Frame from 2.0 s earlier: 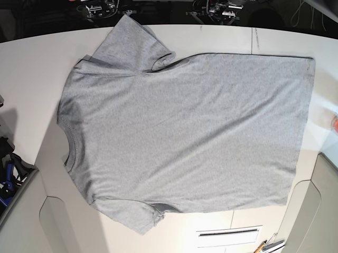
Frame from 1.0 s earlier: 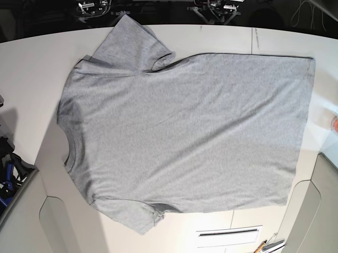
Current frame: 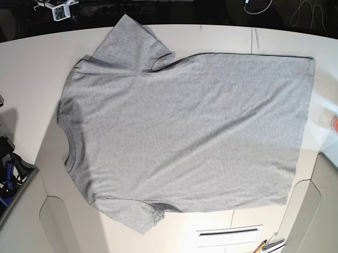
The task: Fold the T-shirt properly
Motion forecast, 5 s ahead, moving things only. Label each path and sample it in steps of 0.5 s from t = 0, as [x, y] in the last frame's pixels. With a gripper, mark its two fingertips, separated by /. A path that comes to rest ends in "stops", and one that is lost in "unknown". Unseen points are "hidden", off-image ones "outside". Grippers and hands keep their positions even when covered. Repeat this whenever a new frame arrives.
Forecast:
robot's left gripper: outside [235, 10]/[234, 10] [233, 20]/[232, 20] [237, 27]/[227, 22] [237, 28]/[226, 23] [264, 38]/[253, 34] [281, 45]/[271, 42] [302, 44]/[292, 42] [304, 68]/[295, 67] [310, 77]/[302, 79] [335, 71]/[330, 75]
robot's right gripper: [76, 17]/[76, 17] [56, 53]/[56, 53] [58, 74]/[48, 70] [67, 77]/[57, 71] [84, 82]/[75, 76] [83, 77]/[82, 76] stops

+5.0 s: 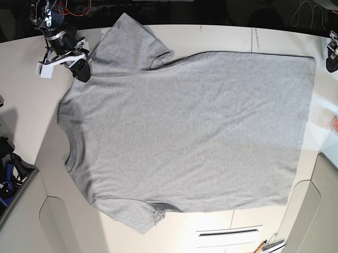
grey T-shirt: [180, 130] [180, 130] [177, 127] [173, 122] [168, 117] [165, 119] [163, 126] [162, 131] stops
robot's left gripper: [335, 71]/[330, 75] [321, 69]/[315, 73] [306, 69]/[301, 73] [301, 70]/[300, 70] [297, 55]/[296, 56] [302, 50]/[301, 50] [306, 83]/[305, 83] [292, 103]/[291, 103] [294, 106]/[286, 106] stops
robot's right gripper: [83, 77]/[82, 76] [83, 77]/[82, 76] [83, 77]/[82, 76] [75, 74]/[74, 73] [68, 56]/[67, 56] [47, 47]/[46, 47] [48, 89]/[48, 89] [62, 117]/[61, 117] [67, 120]/[54, 117] [59, 95]/[44, 93] [84, 75]/[72, 71]

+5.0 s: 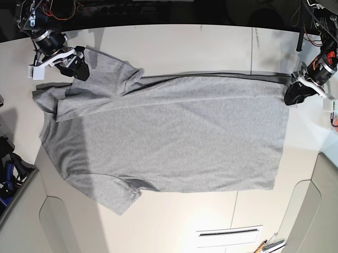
grey T-shirt: [162, 132] [162, 134] [163, 136] [163, 136] [163, 136] [163, 136] [164, 133] [164, 122] [169, 111] [169, 109] [167, 105]
robot's left gripper: [292, 106]/[285, 106] [292, 106]/[285, 106] [292, 106]/[285, 106] [293, 110]/[285, 109] [306, 114]/[294, 112] [267, 104]/[267, 104] [268, 93]/[267, 93] [268, 76]/[268, 76] [275, 61]/[275, 61] stops
robot's right gripper: [84, 75]/[72, 71] [95, 93]/[94, 93] [117, 146]/[111, 147] [91, 154]/[76, 155] [80, 131]/[66, 132] [70, 126]/[69, 126] [73, 88]/[72, 88] [61, 69]/[61, 69] [53, 53]/[53, 53] [61, 93]/[61, 93] [63, 69]/[62, 69]

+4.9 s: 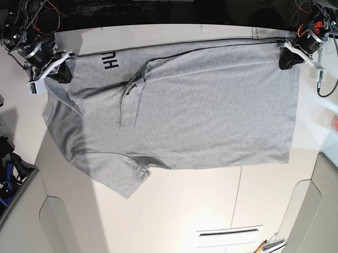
grey T-shirt: [168, 107] [161, 99] [161, 99] [161, 99] [161, 99] [162, 99] [162, 99] [162, 99] [162, 99] [162, 99] [162, 93]
robot's left gripper: [274, 60]/[273, 60] [270, 57]/[269, 57] [272, 76]/[263, 74] [274, 94]/[265, 91] [273, 93]/[264, 90] [277, 107]/[267, 104] [306, 158]/[297, 160] [290, 155]/[278, 160] [277, 160]/[265, 164] [270, 161]/[269, 162] [282, 144]/[282, 144]
robot's right gripper: [64, 74]/[64, 74] [49, 62]/[49, 62] [46, 106]/[39, 107] [42, 151]/[30, 150] [61, 141]/[49, 140] [63, 141]/[62, 141] [63, 141]/[62, 141] [63, 141]/[62, 141] [63, 141]/[62, 141] [65, 144]/[65, 144] [61, 139]/[61, 139]

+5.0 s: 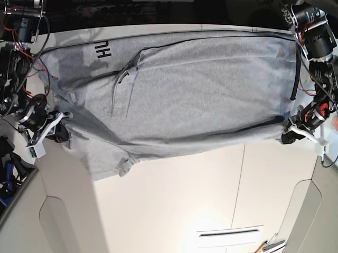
grey T-shirt: [162, 93] [161, 79] [161, 77] [161, 77] [161, 77] [162, 75] [165, 74] stops
robot's left gripper: [282, 144]/[282, 144] [292, 118]/[291, 118] [294, 115]/[286, 115] [294, 119]/[286, 119] [293, 119]/[285, 119] [293, 119]/[285, 119] [293, 119]/[285, 119] [310, 115]/[301, 116] [302, 81]/[294, 82] [296, 80]/[288, 82] [281, 85]/[274, 86]
robot's right gripper: [61, 139]/[61, 139] [39, 109]/[39, 109] [40, 117]/[32, 117] [73, 141]/[58, 143] [92, 136]/[92, 136] [105, 133]/[105, 133] [124, 72]/[123, 72] [128, 76]/[111, 87] [86, 100]/[68, 107] [84, 94]/[67, 99] [84, 94]/[67, 99]

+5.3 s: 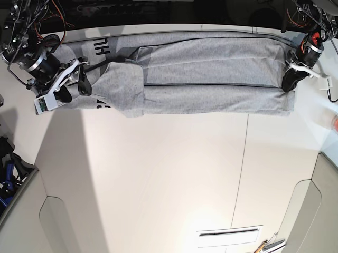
grey T-shirt: [165, 74] [158, 74] [144, 74] [133, 74] stops
robot's left gripper: [282, 89]/[281, 89] [277, 99]/[276, 99] [219, 101]/[218, 100] [170, 91]/[169, 90] [192, 98]/[183, 91] [206, 89]/[195, 81] [195, 88]/[191, 85] [180, 72]/[180, 71] [181, 70]/[176, 63] [182, 73]/[176, 66] [183, 77]/[177, 70]
robot's right gripper: [84, 94]/[67, 99] [83, 94]/[66, 99] [64, 94]/[47, 98] [58, 96]/[40, 100] [58, 96]/[40, 100] [58, 97]/[40, 101] [58, 97]/[40, 101] [58, 97]/[40, 101] [58, 97]/[40, 101] [23, 102]/[6, 102] [32, 92]/[25, 86]

